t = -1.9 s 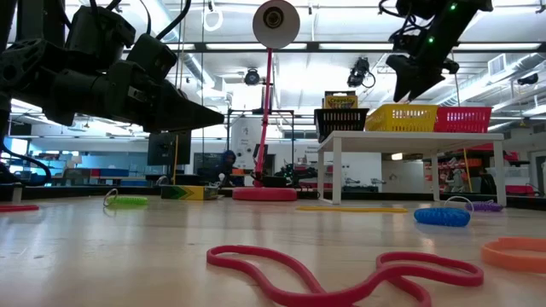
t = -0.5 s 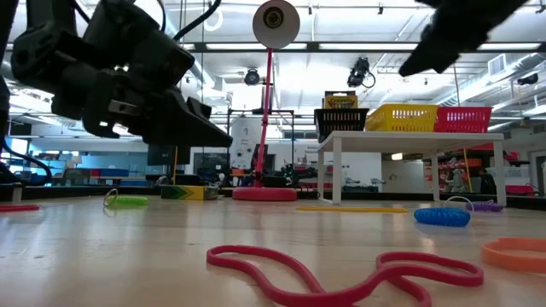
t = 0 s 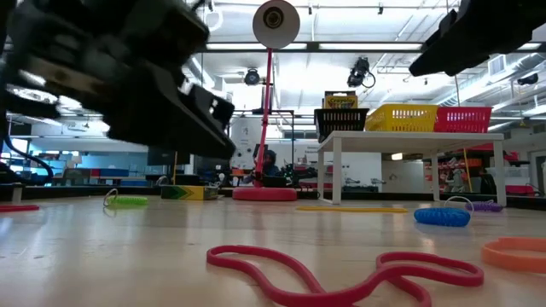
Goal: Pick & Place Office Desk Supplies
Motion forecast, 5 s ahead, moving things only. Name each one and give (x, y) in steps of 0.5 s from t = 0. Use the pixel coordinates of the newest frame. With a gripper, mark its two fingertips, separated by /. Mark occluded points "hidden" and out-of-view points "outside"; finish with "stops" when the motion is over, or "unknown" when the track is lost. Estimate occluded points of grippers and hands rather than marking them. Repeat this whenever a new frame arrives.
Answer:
red rubber band: (345, 278) (345, 278) (345, 278) (340, 269) (337, 264) (337, 266) (338, 267) (341, 269) (324, 225) (312, 200) (307, 188)
robot's left gripper: (228, 154)/(219, 152) (204, 166)/(160, 162) (241, 236)/(184, 264) (241, 258)/(217, 275) (218, 189)/(217, 189) (234, 170)/(222, 171) (242, 218)/(204, 233) (235, 252)/(214, 261) (244, 150)/(244, 150) (275, 117)/(275, 118) (290, 106)/(290, 107)
robot's right gripper: (414, 71)/(412, 72) (398, 66)/(396, 68) (395, 57)/(393, 60) (390, 42)/(388, 46) (390, 44)/(388, 47) (388, 58)/(386, 61) (387, 59)/(385, 61) (387, 59)/(385, 61) (384, 55)/(382, 58) (326, 105)/(320, 124) (265, 129)/(263, 155)

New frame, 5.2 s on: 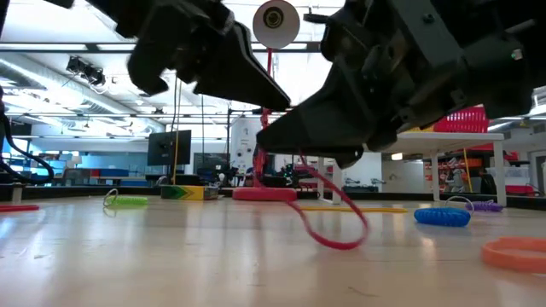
red rubber band: (305, 183) (305, 147) (369, 55) (384, 96) hidden hidden hidden hidden hidden hidden hidden
robot's left gripper: (285, 103)/(285, 105) (232, 90)/(225, 99) (201, 126)/(200, 126) (198, 109)/(197, 107) (198, 114)/(199, 112) (198, 112)/(199, 109) (198, 109)/(199, 105) (198, 108)/(199, 104) (202, 108)/(204, 105) (213, 114)/(215, 112) (212, 117)/(214, 114)
robot's right gripper: (260, 140)/(260, 145) (285, 106)/(285, 106) (363, 22)/(363, 22) (383, 74)/(383, 74) (382, 104)/(388, 104) (381, 89)/(399, 91) (380, 97)/(397, 104) (393, 107)/(414, 110) (399, 102)/(407, 103) (404, 108)/(409, 108) (397, 103)/(411, 97)

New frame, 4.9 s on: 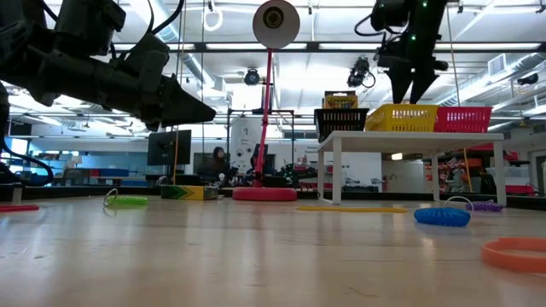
red rubber band: hidden (395, 99) (394, 101) (393, 102) (398, 109) (397, 112) (397, 105) hidden hidden hidden hidden
robot's left gripper: (212, 117)/(214, 114) (212, 119)/(213, 117) (210, 124)/(212, 122) (210, 124)/(212, 122) (210, 124)/(212, 122) (210, 124)/(212, 122) (210, 124)/(212, 122) (210, 125)/(212, 123) (209, 129)/(210, 127) stops
robot's right gripper: (396, 105)/(412, 104) (394, 89)/(400, 76) (391, 82)/(396, 66) (387, 95)/(397, 85) (386, 103)/(404, 95) (387, 103)/(404, 102) (401, 91)/(401, 90) (390, 84)/(394, 73) (389, 92)/(396, 82) (381, 81)/(394, 86) (405, 77)/(412, 81)

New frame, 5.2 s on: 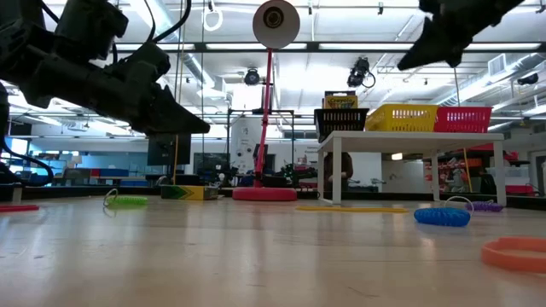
yellow and green crayon box: (189, 193) (189, 193) (189, 193) (189, 193) (190, 192) (191, 189) (187, 192) (184, 194) (186, 195) (196, 195) (208, 196)
robot's left gripper: (208, 129)/(208, 129) (197, 135)/(198, 135) (207, 159)/(213, 163) (204, 159)/(208, 161) (190, 172)/(192, 174) (191, 187)/(191, 187) (177, 178)/(176, 178) (195, 169)/(187, 176) (174, 176)/(174, 178) (166, 191)/(166, 191) (219, 163)/(218, 163)
robot's right gripper: (399, 68)/(399, 69) (405, 42)/(405, 43) (405, 54)/(405, 55) (405, 60)/(404, 60) stops

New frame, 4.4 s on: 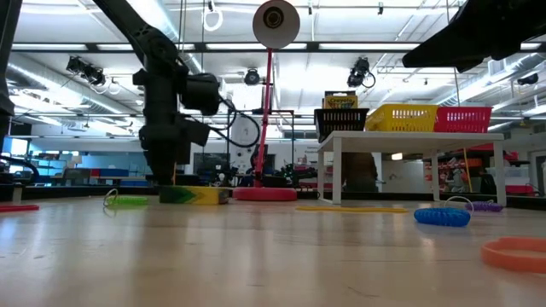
yellow and green crayon box: (194, 195) (206, 196) (218, 196) (218, 196) (245, 200) (243, 200) (243, 200) (242, 200) (239, 200) (237, 183) (247, 163)
robot's left gripper: (164, 191)/(163, 191) (208, 172)/(206, 171) (208, 165)/(222, 163) (207, 178)/(220, 174) (229, 187)/(226, 178) (208, 186)/(194, 191) (244, 175)/(244, 170) (241, 195)/(239, 189) (238, 189)/(238, 189) (235, 161)/(235, 161) (241, 126)/(241, 126)
robot's right gripper: (405, 61)/(404, 62) (405, 61)/(404, 62) (405, 61)/(404, 63) (403, 77)/(402, 77) (403, 76)/(402, 77) (370, 104)/(370, 105) (360, 108)/(360, 109) stops

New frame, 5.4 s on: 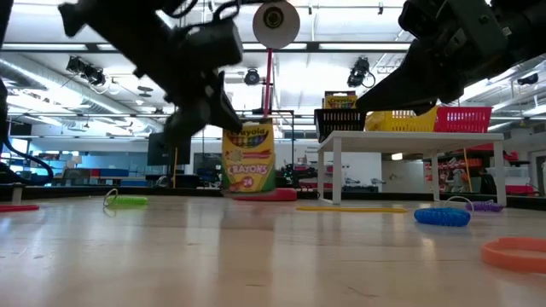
yellow and green crayon box: (248, 158) (247, 168) (247, 171) (248, 171) (249, 171) (249, 171) (250, 170) (269, 129) (313, 72) (343, 86) (341, 104)
robot's left gripper: (240, 127)/(240, 127) (239, 141)/(239, 141) (240, 142)/(240, 142) (240, 142)/(240, 142) (241, 142)/(241, 142) (244, 141)/(243, 143) (245, 129)/(240, 151) (197, 112)/(191, 125) (197, 118)/(192, 124) (207, 118)/(203, 122) (207, 119)/(203, 122)
robot's right gripper: (357, 106)/(357, 107) (337, 91)/(338, 92) (288, 118)/(290, 118) (269, 138)/(273, 139) (258, 147)/(264, 148) (250, 152)/(252, 152) (249, 152)/(252, 151) (255, 129)/(256, 129) (326, 35)/(328, 36) (345, 72)/(346, 72) (340, 96)/(340, 96)

